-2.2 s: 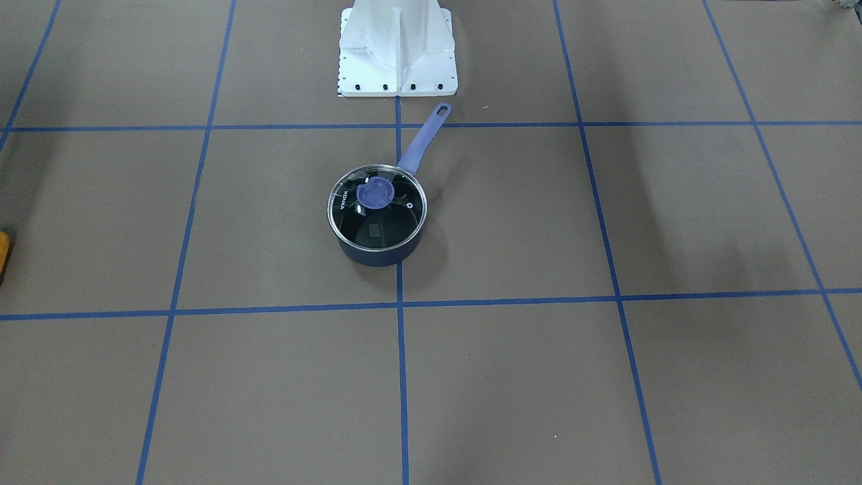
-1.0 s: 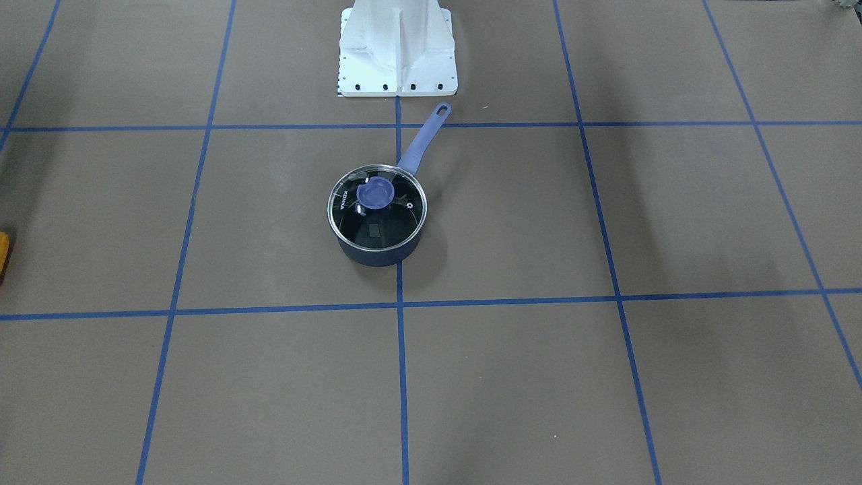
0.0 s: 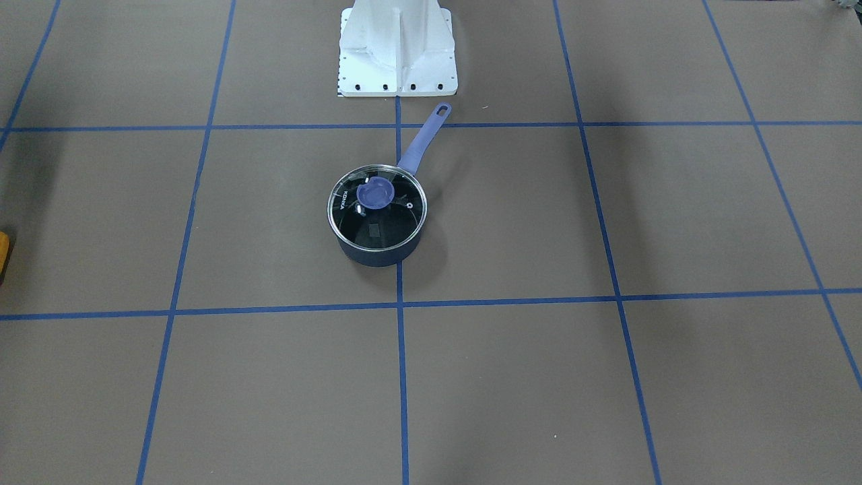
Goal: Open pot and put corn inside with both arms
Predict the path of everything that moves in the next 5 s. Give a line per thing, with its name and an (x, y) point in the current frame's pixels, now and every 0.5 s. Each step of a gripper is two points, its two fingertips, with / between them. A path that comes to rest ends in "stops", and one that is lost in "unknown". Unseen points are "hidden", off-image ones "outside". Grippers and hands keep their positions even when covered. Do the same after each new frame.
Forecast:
glass lid with blue knob: (377, 206) (377, 206) (377, 206) (377, 206) (377, 206) (377, 206) (377, 206) (377, 206) (379, 199) (381, 187) (402, 173)
robot's left gripper: outside outside/(827, 165) (737, 205)/(687, 187) (595, 199)/(541, 187) (464, 181)/(410, 179) (408, 192)/(354, 194) (406, 195)/(355, 199) (403, 197)/(354, 201) (398, 204)/(355, 207) (392, 200)/(355, 202) (414, 160)/(376, 160)

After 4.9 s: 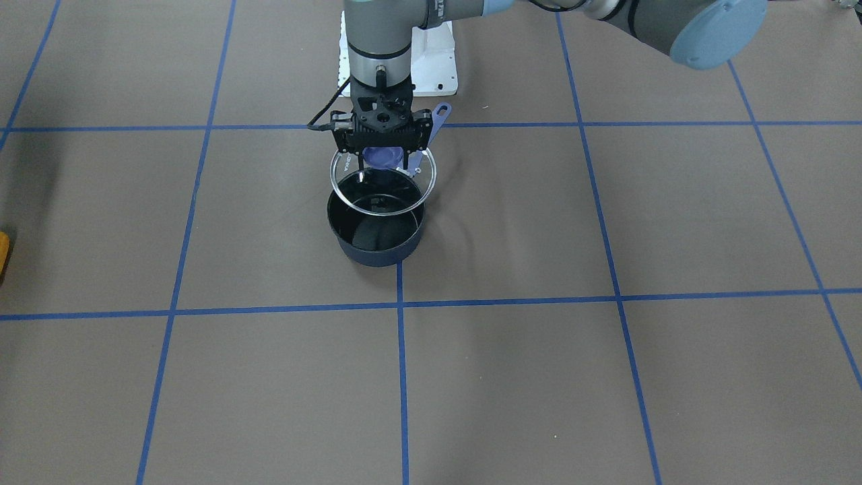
glass lid with blue knob: (382, 178) (488, 152) (565, 162) (640, 176) (715, 190) (719, 197) (715, 203) (711, 210) stops
robot's left gripper: (403, 169)/(365, 170) (507, 144)/(467, 139) (649, 144)/(608, 136) (727, 155)/(688, 144) (745, 193)/(712, 180) (742, 199)/(712, 186) (741, 204)/(710, 191) (738, 212)/(706, 199) (751, 218)/(707, 199) (841, 218)/(789, 202) outside

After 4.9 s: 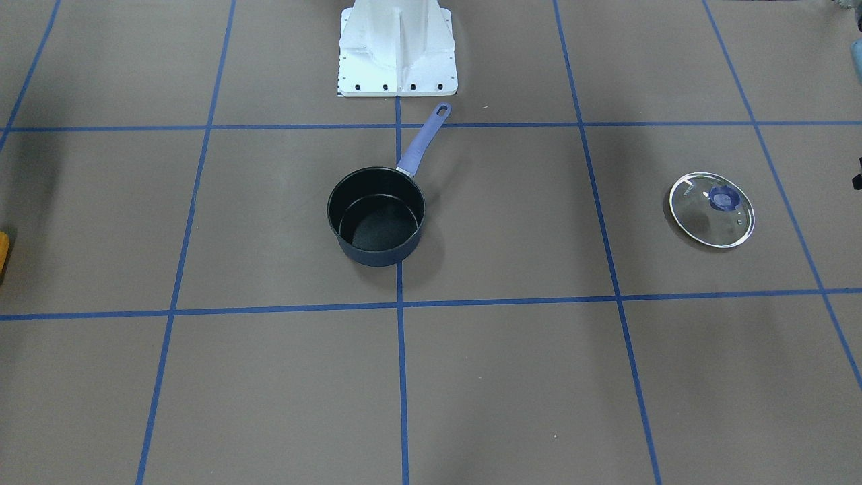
yellow corn cob: (1, 255) (1, 255) (1, 255) (1, 257) (1, 265) (27, 269) (97, 266) (197, 245) (324, 208) (362, 212) (383, 216)
robot's left gripper: outside/(861, 185) outside stops
robot's right gripper: outside outside outside (28, 261)/outside (31, 268)/outside (34, 277)/(12, 283) (93, 289)/(72, 296) (228, 241)/(208, 247) (346, 208)/(326, 210) (397, 204)/(378, 204) (408, 208)/(366, 207)

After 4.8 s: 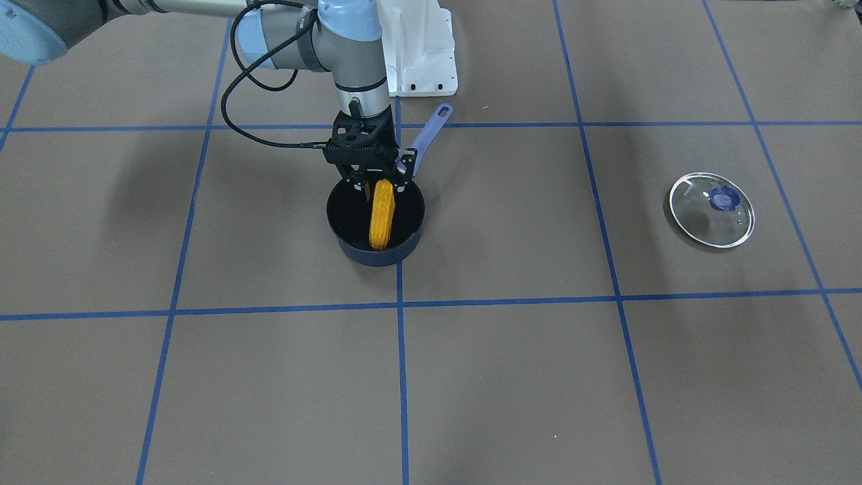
robot's right gripper: (403, 207)/(376, 206) (397, 218)/(349, 214) (299, 256)/(242, 254) (113, 288)/(42, 301) outside outside outside stops

